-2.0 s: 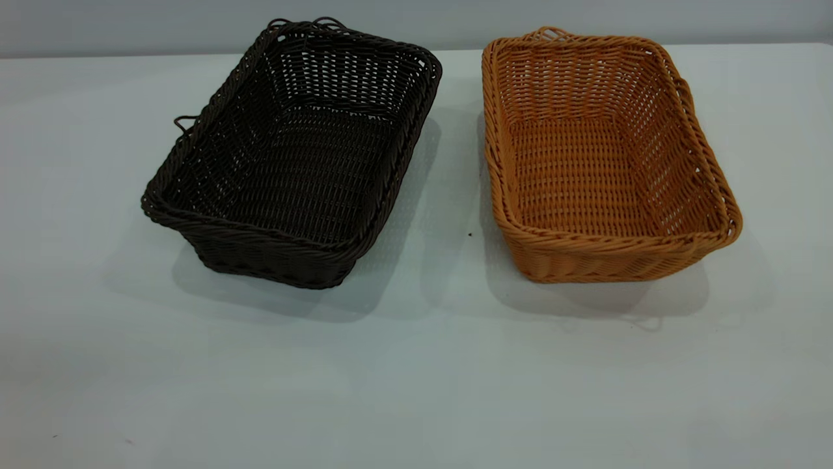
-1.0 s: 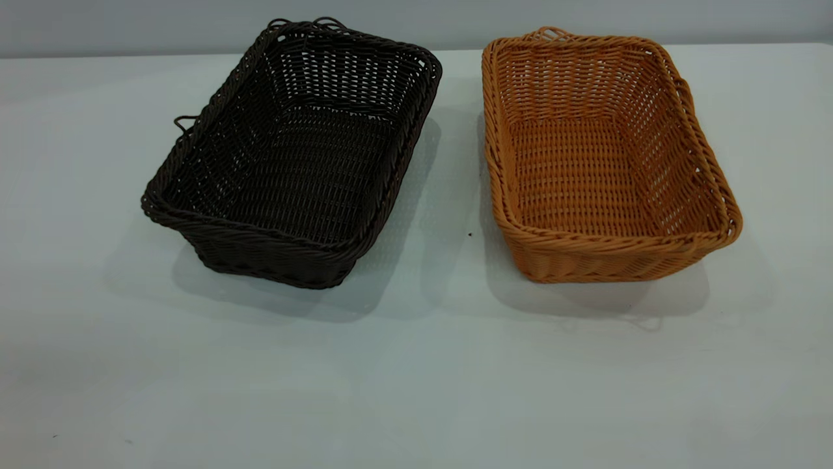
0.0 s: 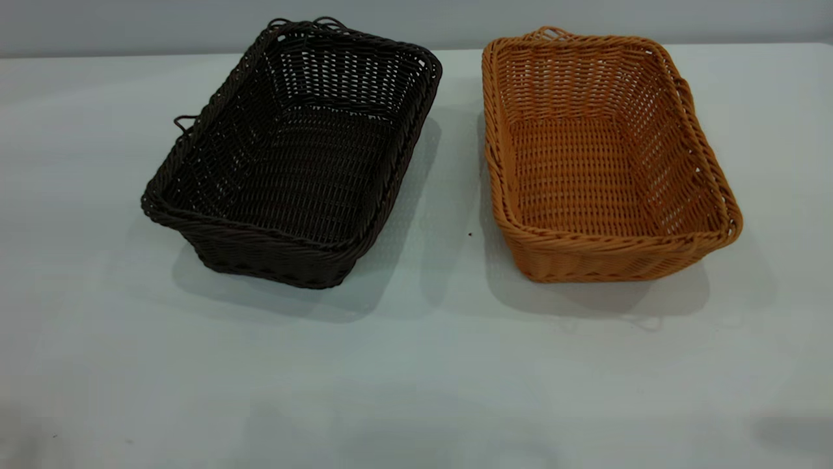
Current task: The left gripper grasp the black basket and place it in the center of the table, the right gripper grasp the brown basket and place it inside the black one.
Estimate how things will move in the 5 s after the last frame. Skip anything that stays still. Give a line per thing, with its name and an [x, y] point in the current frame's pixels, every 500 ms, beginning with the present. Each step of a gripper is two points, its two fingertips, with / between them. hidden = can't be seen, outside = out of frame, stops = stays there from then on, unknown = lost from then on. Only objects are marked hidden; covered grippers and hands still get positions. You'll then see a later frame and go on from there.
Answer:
black wicker basket: [294, 156] [294, 156] [294, 156] [294, 156] [294, 156] [300, 163] [317, 181] [335, 199] [349, 211] [358, 212] [366, 212]
brown wicker basket: [604, 158] [604, 158] [604, 158] [604, 158] [604, 158] [610, 139] [628, 88] [645, 37] [635, 5] [565, 13] [496, 21]
robot's left gripper: outside outside outside outside [183, 64]/[228, 69] [248, 112]/[268, 115] [260, 106]/[265, 109] [372, 103]/[372, 111] [394, 99]/[395, 108] [404, 16]/[412, 60] outside
robot's right gripper: outside [607, 169]/[663, 255] [509, 199]/[539, 261] [556, 239]/[575, 291] [559, 246]/[572, 298] [566, 262]/[572, 282] [621, 161]/[627, 173] [694, 19]/[698, 36] [702, 4]/[706, 20] outside outside

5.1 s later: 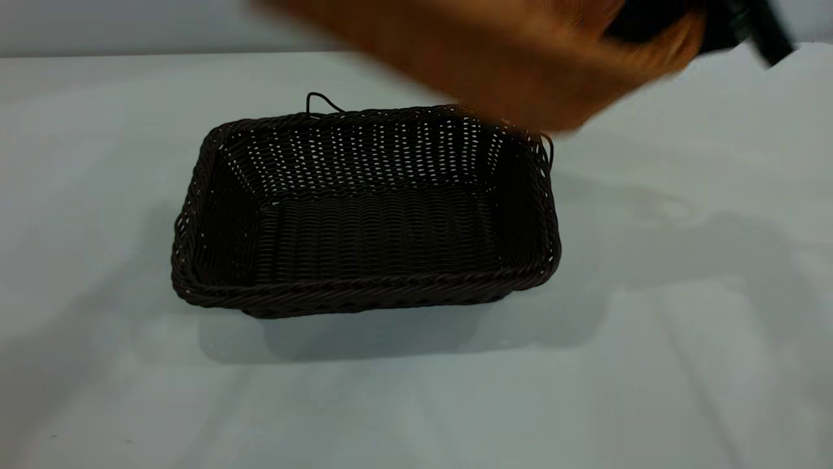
brown wicker basket: [479, 23] [427, 84] [375, 145] [366, 170] [383, 172] stops
robot's right gripper: [603, 45]/[612, 57] [491, 175]/[503, 176] [496, 195]/[510, 195] [503, 201]/[550, 202] [520, 152]/[570, 149] outside outside outside outside outside outside

